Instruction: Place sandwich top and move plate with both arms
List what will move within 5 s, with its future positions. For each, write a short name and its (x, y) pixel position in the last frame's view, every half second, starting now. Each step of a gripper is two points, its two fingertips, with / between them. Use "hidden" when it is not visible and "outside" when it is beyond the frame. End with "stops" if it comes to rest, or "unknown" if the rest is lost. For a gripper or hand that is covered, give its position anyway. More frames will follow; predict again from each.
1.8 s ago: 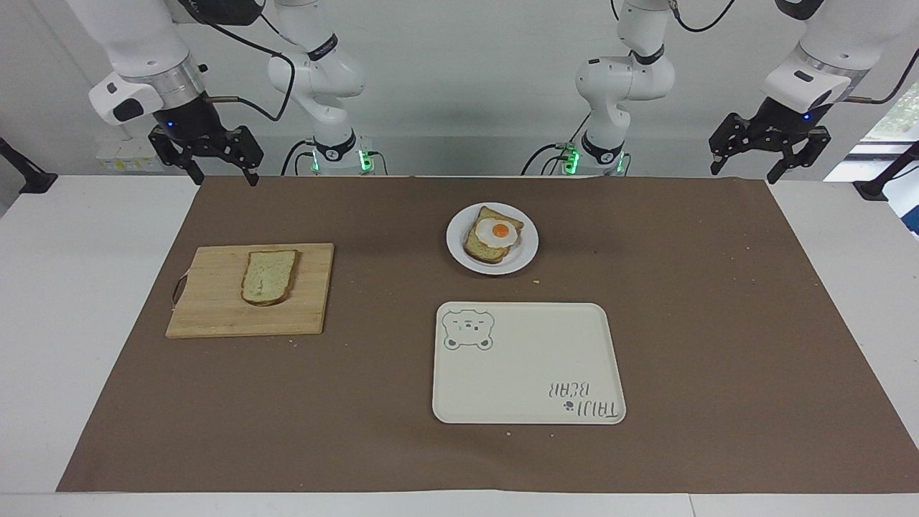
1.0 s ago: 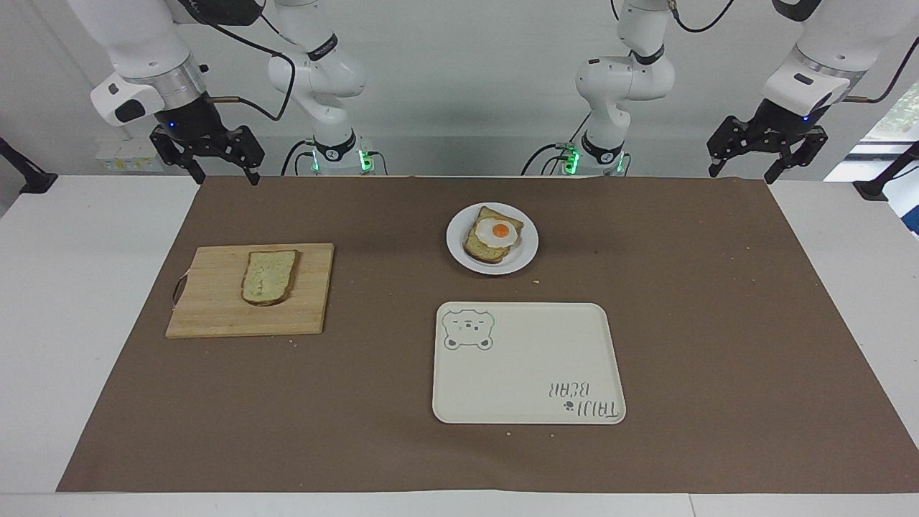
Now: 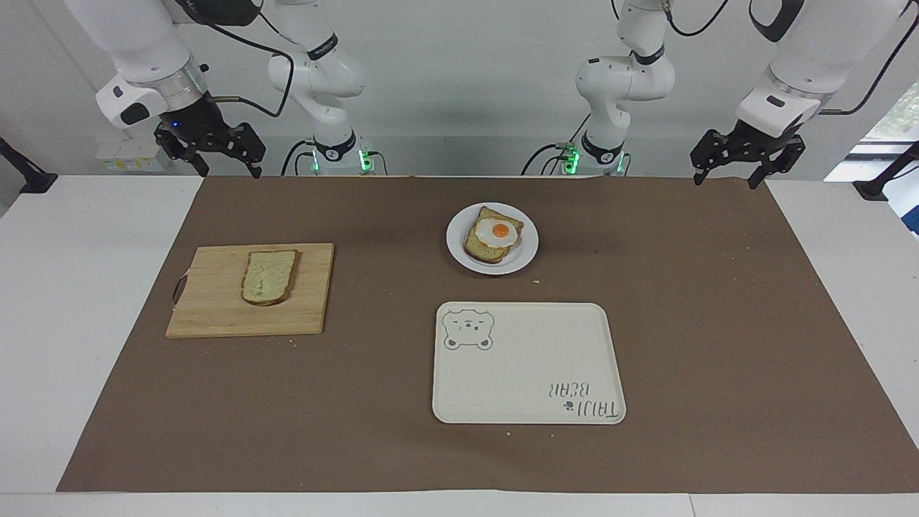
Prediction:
robot's left gripper: (701, 181)/(751, 184) (709, 180)/(761, 182) (721, 185)/(773, 187) stops
robot's right gripper: (207, 172)/(256, 174) (207, 173)/(256, 174) (207, 173)/(256, 174) (207, 173)/(256, 175) (207, 173)/(256, 174) (208, 173)/(257, 175) (209, 197)/(256, 198) (217, 238)/(260, 239) (223, 260)/(259, 260) (229, 272)/(247, 272) (234, 278)/(251, 278)

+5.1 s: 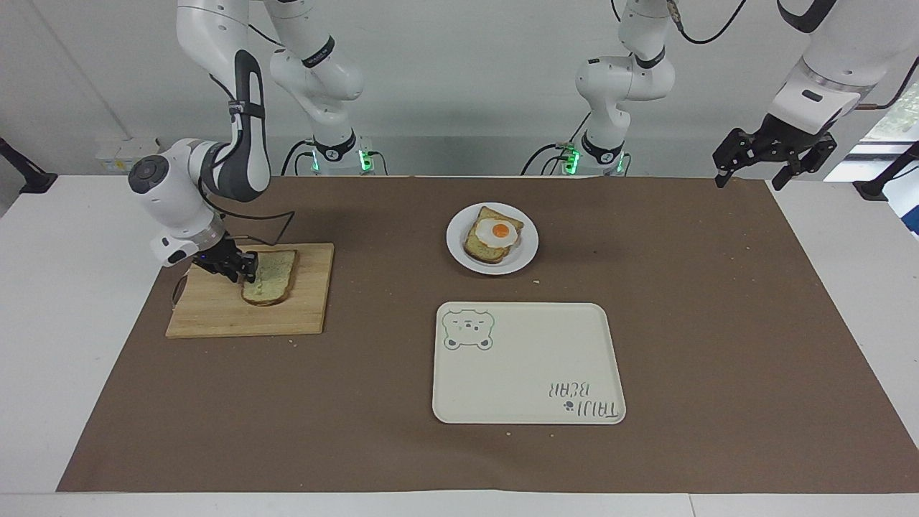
plain bread slice: (270, 277) (268, 277) (261, 272) (291, 262) (317, 262) (424, 260) (493, 235) (491, 223) (498, 238) stops
robot's right gripper: (235, 279)/(251, 279) (246, 279)/(248, 279) (228, 265)/(231, 265) (260, 258)/(262, 257) (336, 263)/(338, 263) (425, 255)/(427, 255) (472, 231)/(474, 231) (471, 218)/(473, 218) (476, 235)/(482, 237) (413, 209)/(443, 214) (335, 212)/(377, 211)

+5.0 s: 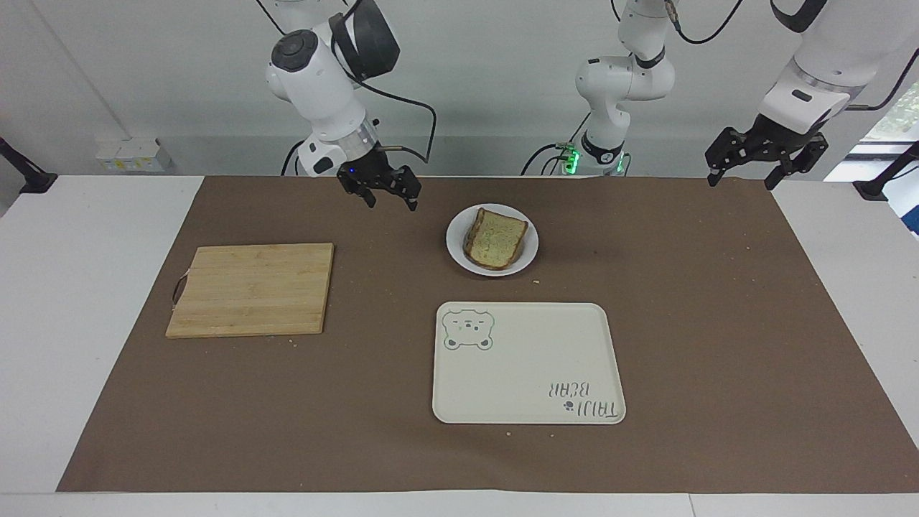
plain bread slice: (497, 240) (497, 240) (497, 240) (497, 240) (497, 240) (497, 240) (495, 239) (493, 242) (521, 268) (560, 313) (543, 346)
round white plate: (492, 240) (492, 240) (492, 240) (492, 240) (492, 240) (492, 240) (491, 240) (489, 244) (516, 270) (553, 315) (537, 346)
toasted bread slice: (492, 238) (492, 238) (492, 238) (492, 238) (492, 238) (492, 238) (491, 238) (489, 242) (515, 267) (550, 312) (533, 343)
robot's left gripper: (714, 182)/(766, 185) (665, 190)/(709, 199) (589, 200)/(622, 215) (558, 206)/(578, 222) (535, 220)/(550, 235) (535, 235)/(548, 247) (523, 241)/(530, 248) (521, 245)/(522, 245) (559, 262)/(559, 263) (603, 313)/(603, 313) (569, 342)/(570, 342)
robot's right gripper: (325, 214)/(368, 212) (233, 207)/(284, 206) (202, 177)/(254, 179) stops

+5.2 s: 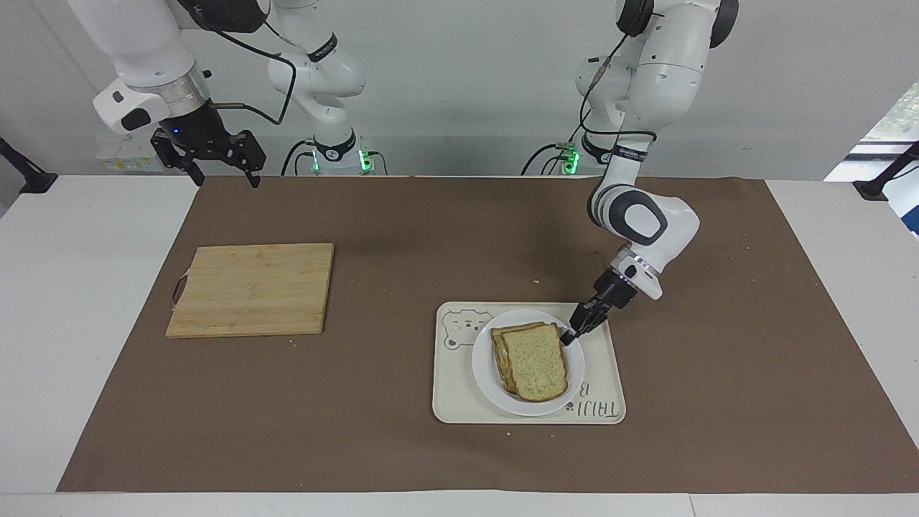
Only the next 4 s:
robot's left gripper: (566, 344)/(567, 344) (600, 341)/(614, 343) (641, 336)/(660, 340) (690, 338)/(718, 346) (717, 338)/(761, 351) (729, 321)/(781, 334) (734, 256)/(794, 268) (716, 185)/(767, 191) (718, 170)/(769, 173)

